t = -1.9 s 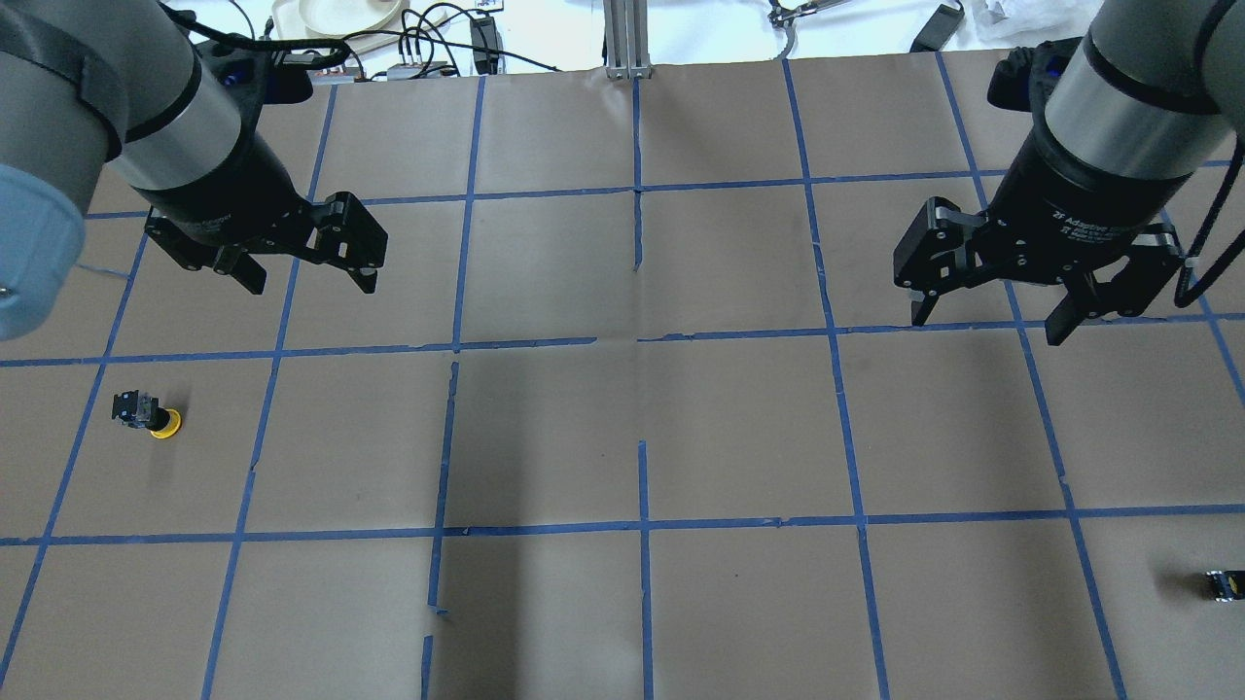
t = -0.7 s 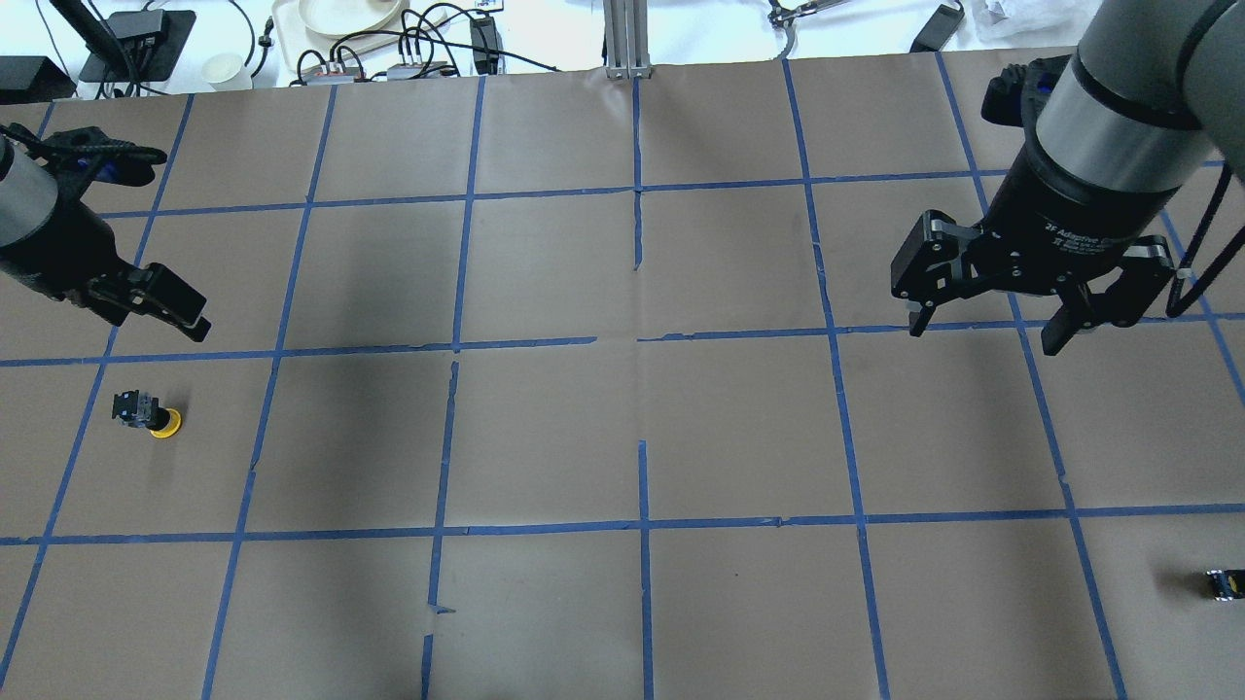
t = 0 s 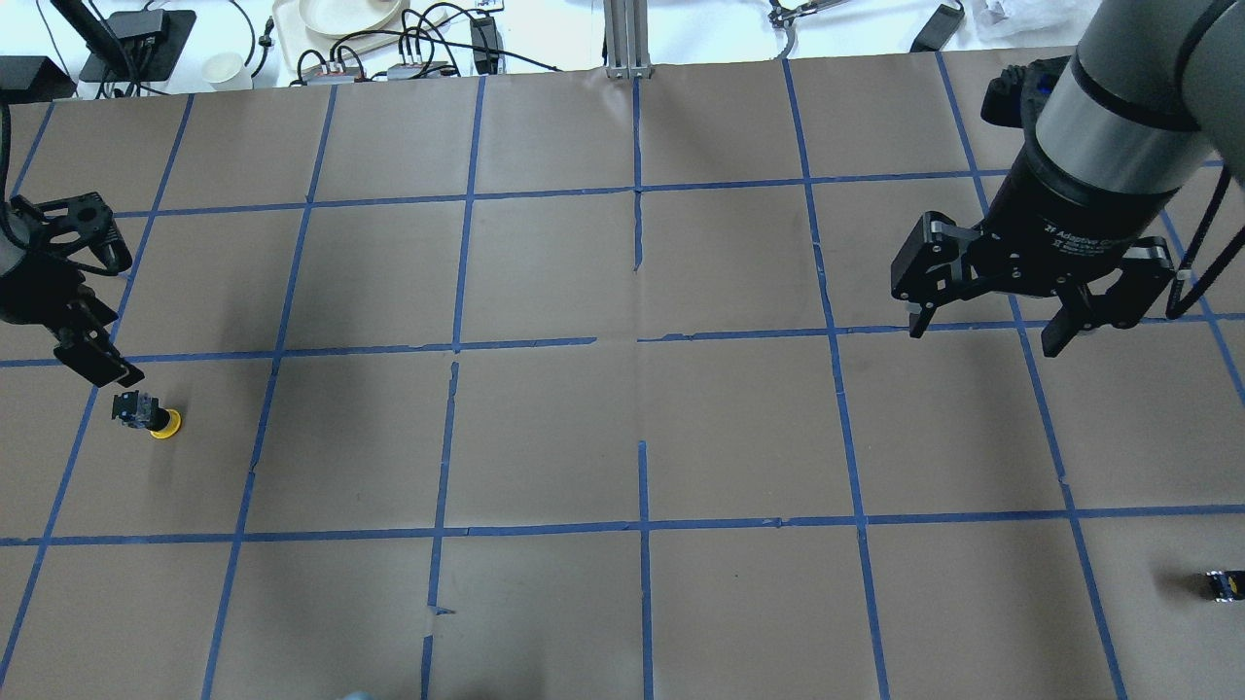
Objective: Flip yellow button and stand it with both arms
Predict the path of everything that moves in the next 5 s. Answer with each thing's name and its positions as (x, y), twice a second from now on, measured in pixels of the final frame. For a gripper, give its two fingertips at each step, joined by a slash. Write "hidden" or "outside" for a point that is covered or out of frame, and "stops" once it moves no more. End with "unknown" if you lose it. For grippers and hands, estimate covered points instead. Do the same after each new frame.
yellow push button: (146, 414) (146, 414) (146, 414) (146, 414) (146, 414) (146, 414) (146, 414) (150, 408) (183, 395) (368, 365) (468, 323)
robot's left gripper: (113, 323)/(140, 376) (119, 331)/(114, 396) (131, 355)/(110, 420) (142, 374)/(115, 438) (138, 380)/(115, 444) (137, 387)/(118, 450) (135, 396)/(126, 433) (133, 394)/(127, 423) (191, 376)/(189, 405) (342, 360)/(344, 380) (492, 316)/(493, 313)
robot's right gripper: (920, 330)/(1042, 347) (921, 330)/(1043, 347) (928, 323)/(1051, 341) (948, 327)/(1071, 348) (943, 372)/(1063, 391) (939, 381)/(1064, 403) (942, 392)/(1069, 416) (936, 409)/(1061, 433) (933, 406)/(1058, 432) (830, 335)/(925, 411) (743, 217)/(792, 328)

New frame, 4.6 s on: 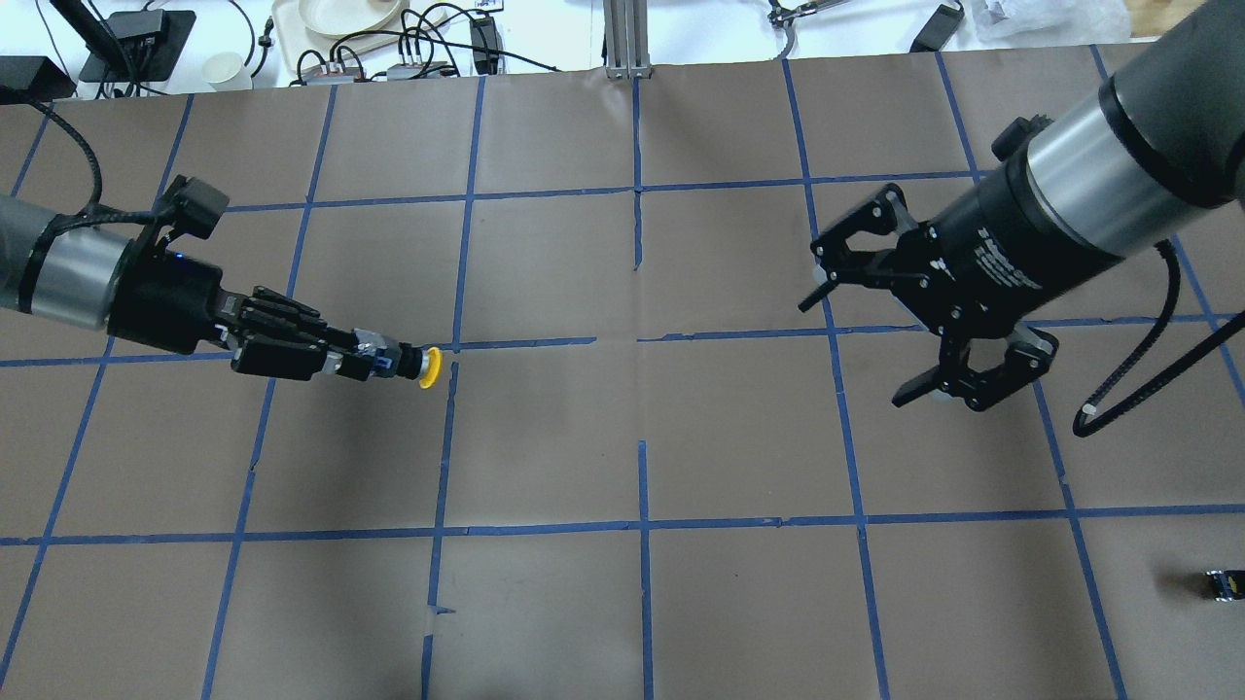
yellow push button: (397, 360) (481, 316) (565, 272) (608, 249) (610, 246) (612, 242) (613, 241) (613, 241) (624, 243) (684, 262) (900, 344)
robot's left gripper: (367, 356)/(369, 373) (508, 306)/(509, 299) (579, 271)/(578, 256) (588, 271)/(588, 255) (590, 262)/(589, 245) (590, 261)/(589, 245) (590, 260)/(589, 244) (588, 261)/(587, 242) (569, 270)/(564, 232) (507, 304)/(531, 278) (436, 310)/(486, 297)
robot's right gripper: (812, 313)/(899, 399) (735, 210)/(780, 323) (696, 177)/(725, 299) (680, 165)/(703, 289) (667, 171)/(688, 293) (651, 189)/(672, 305) (644, 217)/(655, 285) (643, 224)/(652, 277) (651, 222)/(661, 275) (754, 253)/(773, 299) (898, 317)/(937, 340)

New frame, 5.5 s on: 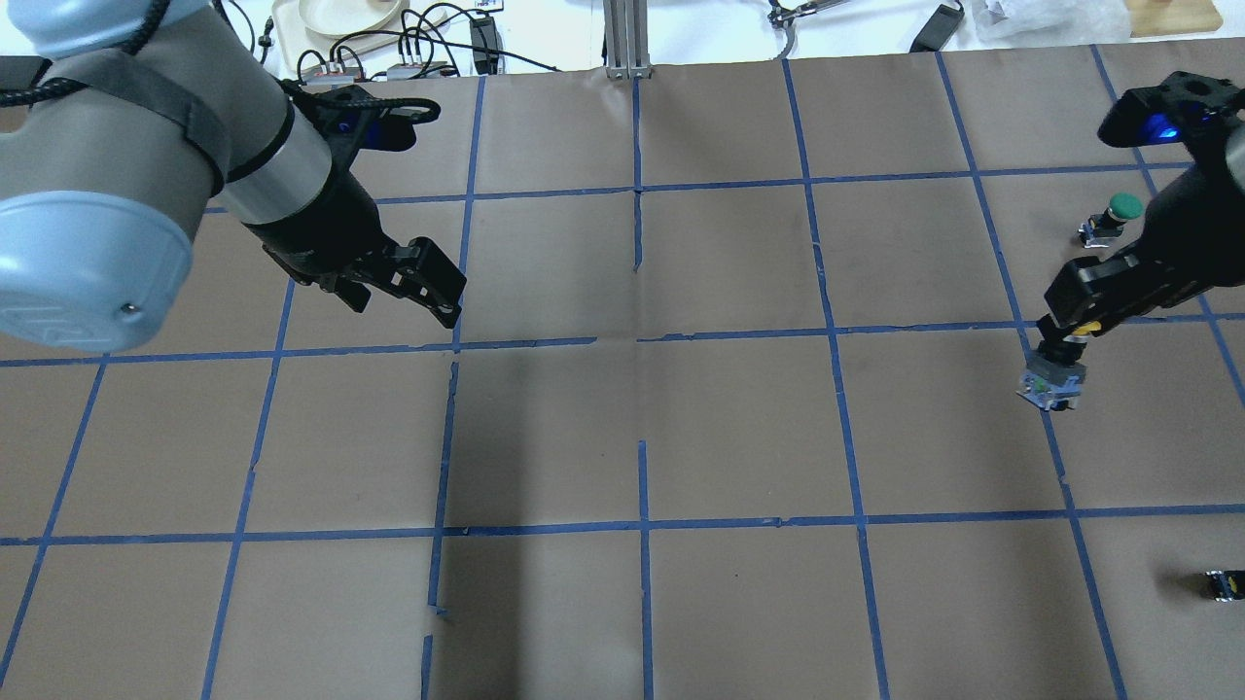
yellow push button: (1058, 367) (1193, 376) (1218, 372) (1221, 375) (1208, 389) (1193, 404) (1183, 407) stops
robot's left gripper: (373, 306)/(455, 319) (323, 293)/(418, 301) (306, 291)/(400, 291) (304, 300)/(398, 299) (301, 297)/(396, 295) (295, 296)/(391, 295) (279, 293)/(379, 298) (289, 286)/(389, 291) (283, 283)/(384, 288) (281, 281)/(383, 284) (281, 276)/(384, 276)
robot's right gripper: (1042, 334)/(1083, 327) (1185, 357)/(1215, 336) (1221, 364)/(1241, 334) (1233, 372)/outside (1220, 392)/(1230, 362) (1205, 409)/(1213, 378) (1197, 410)/(1205, 380) (1188, 405)/(1196, 376) (1190, 413)/(1206, 361) (1227, 398)/outside (1207, 352)/outside

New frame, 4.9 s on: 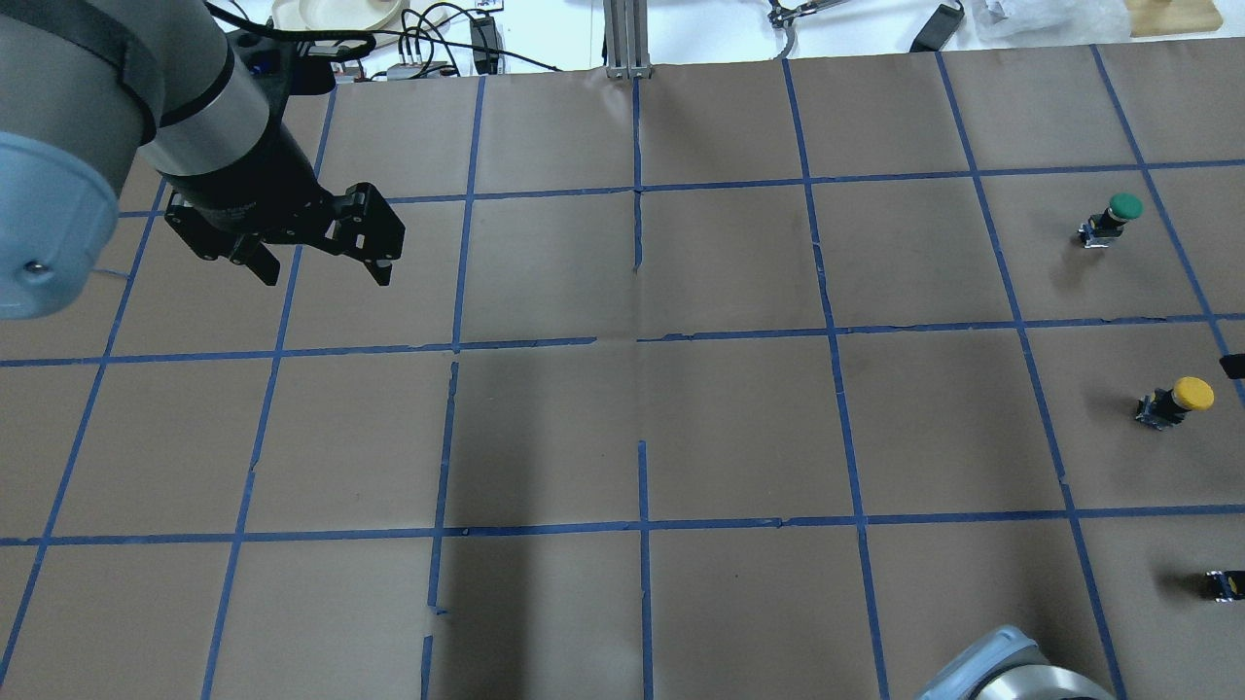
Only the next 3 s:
robot's right gripper: (1229, 361)/outside (1154, 334)/(1243, 325) (1133, 286)/(1233, 294) (1165, 199)/outside (1041, 189)/(1155, 208) (877, 267)/(991, 283) (869, 303)/(980, 315)

